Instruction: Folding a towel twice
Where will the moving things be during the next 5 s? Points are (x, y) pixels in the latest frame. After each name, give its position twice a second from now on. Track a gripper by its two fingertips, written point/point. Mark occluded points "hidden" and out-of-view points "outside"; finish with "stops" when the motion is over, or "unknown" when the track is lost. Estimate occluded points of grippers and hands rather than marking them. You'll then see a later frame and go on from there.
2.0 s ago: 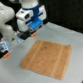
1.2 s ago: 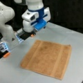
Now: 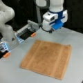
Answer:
gripper: (51, 33)/(59, 28) (57, 34)/(65, 30) (59, 37)/(67, 33) (61, 39)/(69, 36) (65, 41)/(73, 37) (67, 43)/(75, 39) (66, 44)/(74, 40) (65, 45)/(74, 42) (66, 46)/(74, 43) (66, 47)/(74, 44) (65, 48)/(73, 46)

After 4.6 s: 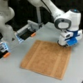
brown towel: (48, 59) (48, 59) (48, 59) (48, 59) (48, 59) (48, 58) (48, 58) (47, 58) (47, 58) (45, 58) (42, 58)
gripper: (66, 47)/(74, 44) (65, 49)/(73, 46) (66, 49)/(74, 46) (67, 48)/(73, 46) (70, 48)/(71, 47) (70, 45)/(70, 45) (68, 42)/(68, 41) (66, 42)/(66, 42) (62, 41)/(63, 41) (58, 39)/(58, 39) (51, 36)/(51, 36)

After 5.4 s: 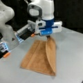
brown towel: (41, 57) (39, 56) (37, 55) (36, 54) (36, 53) (37, 54) (37, 55) stops
gripper: (48, 37)/(48, 37) (40, 36)/(41, 36) (34, 36)/(34, 36) (33, 35)/(34, 35) (34, 35)/(34, 35) (33, 36)/(38, 36) (31, 36)/(40, 34) (33, 34)/(42, 32) (38, 33)/(46, 30) (44, 31)/(52, 28) (46, 33)/(54, 31)

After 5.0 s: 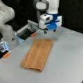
gripper: (46, 33)/(54, 31) (46, 36)/(54, 34) (47, 38)/(54, 36) (48, 39)/(55, 37) (47, 41)/(54, 38) (47, 41)/(54, 39) (47, 42)/(54, 40) (46, 43)/(53, 41) (46, 43)/(53, 41) (49, 42)/(50, 41) (49, 40)/(49, 40)

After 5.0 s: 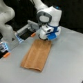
brown towel: (37, 55) (38, 55) (40, 56) (40, 58) (39, 59) (39, 60) (38, 60) (37, 61) (37, 61) (36, 62) (36, 62)
gripper: (49, 40)/(49, 40) (49, 38)/(49, 38) (50, 39)/(50, 39) (48, 42)/(48, 42) (45, 45)/(45, 45) (43, 48)/(43, 47) (42, 52)/(42, 52) (43, 55)/(43, 54) (40, 59)/(41, 58) (37, 61)/(38, 61) (37, 64)/(37, 63)

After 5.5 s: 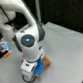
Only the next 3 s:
gripper: (37, 69)/(37, 69) (35, 72)/(35, 72) (35, 73)/(35, 72) (34, 75)/(36, 71) (32, 78)/(37, 68) (31, 79)/(37, 68) (28, 76)/(35, 65)

